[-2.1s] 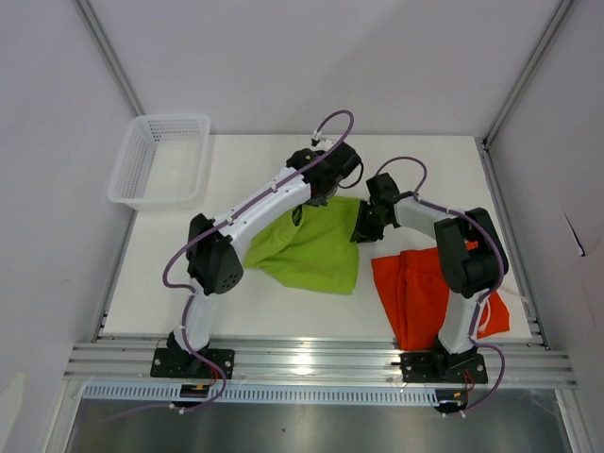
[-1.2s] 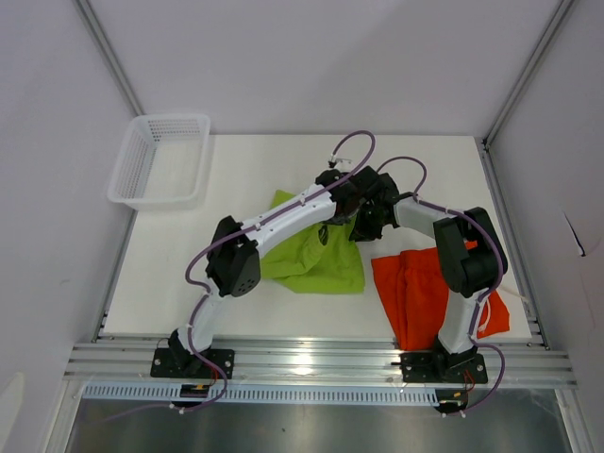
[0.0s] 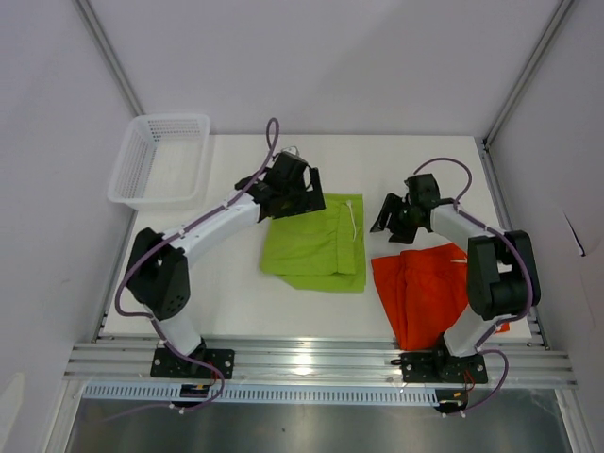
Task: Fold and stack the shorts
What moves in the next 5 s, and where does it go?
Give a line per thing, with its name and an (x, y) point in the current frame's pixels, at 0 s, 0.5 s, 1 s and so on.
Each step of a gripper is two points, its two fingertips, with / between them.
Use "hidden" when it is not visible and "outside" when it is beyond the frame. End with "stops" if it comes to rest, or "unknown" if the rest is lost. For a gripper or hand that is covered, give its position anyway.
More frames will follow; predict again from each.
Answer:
lime green shorts: (315, 240) (315, 240) (315, 240) (314, 238) (313, 235) (310, 237) (303, 254) (296, 271) stops
robot's left gripper: (293, 212)/(324, 206) (252, 230)/(280, 219) (237, 222)/(265, 209) (225, 246)/(253, 232) (211, 252)/(240, 238) (204, 262)/(232, 247) (206, 256)/(234, 242) (222, 264)/(249, 254) (227, 272)/(253, 263) (233, 278)/(259, 269) (240, 275)/(256, 269)
robot's right gripper: (372, 230)/(388, 239) (332, 244)/(354, 257) (316, 270)/(331, 294) (304, 267)/(318, 289) (305, 265)/(309, 273) (291, 266)/(291, 266) (320, 292)/(321, 292) (329, 255)/(353, 256) (330, 262)/(350, 261) (326, 262)/(344, 260) (323, 264)/(338, 262)

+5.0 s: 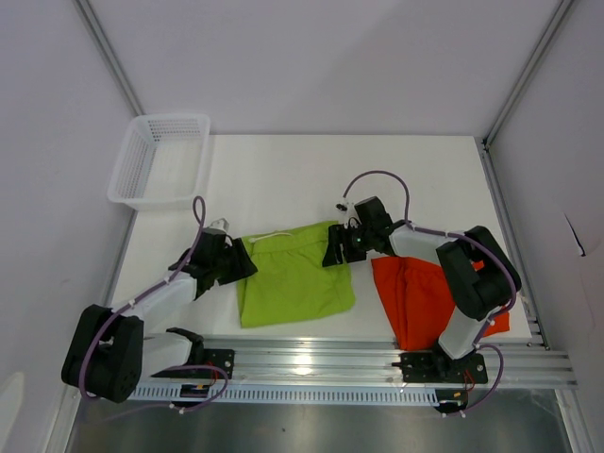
lime green shorts: (294, 275) (295, 274) (295, 273) (297, 273) (302, 273) (308, 273) (315, 272) (364, 269) (415, 266) (440, 280) (446, 287)
robot's left gripper: (240, 275)/(256, 269) (251, 270)/(254, 269) (253, 269)/(253, 269) (253, 268)/(253, 268) (261, 267)/(261, 267) (276, 259)/(276, 259) (283, 261)/(283, 261) (310, 251)/(310, 251) (364, 258)/(364, 258) (397, 284)/(397, 284) (403, 290)/(403, 290)
robot's right gripper: (323, 264)/(338, 262) (322, 265)/(336, 262) (325, 260)/(341, 259) (339, 259)/(343, 258) (351, 258)/(351, 258) (359, 248)/(359, 248) (339, 248)/(339, 248) (369, 233)/(369, 233) (446, 229)/(446, 229) (482, 262)/(482, 262) (490, 262)/(490, 262)

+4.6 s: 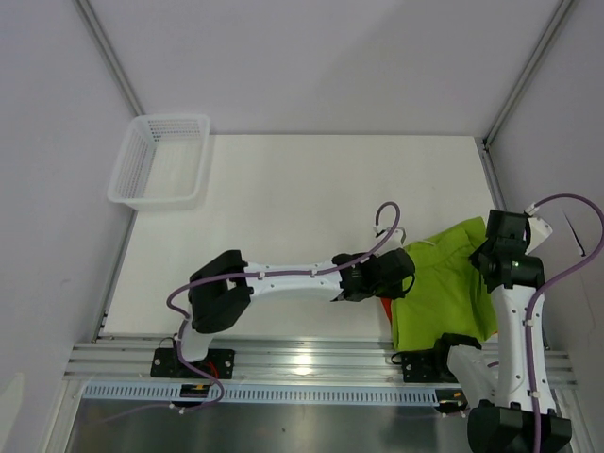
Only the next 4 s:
robot's left gripper: (401, 288)/(401, 288) (404, 289)/(404, 289) (400, 294)/(405, 294) (374, 291)/(404, 294) (309, 252)/(340, 251) (237, 248)/(268, 243) (238, 263)/(268, 262) (245, 256)/(274, 260) (242, 253)/(270, 260)
robot's right gripper: (486, 262)/(486, 262) (490, 264)/(490, 264) (484, 253)/(492, 262) (479, 241)/(502, 266) (440, 209)/(467, 228) (355, 231)/(385, 225) (348, 257)/(377, 246) stops

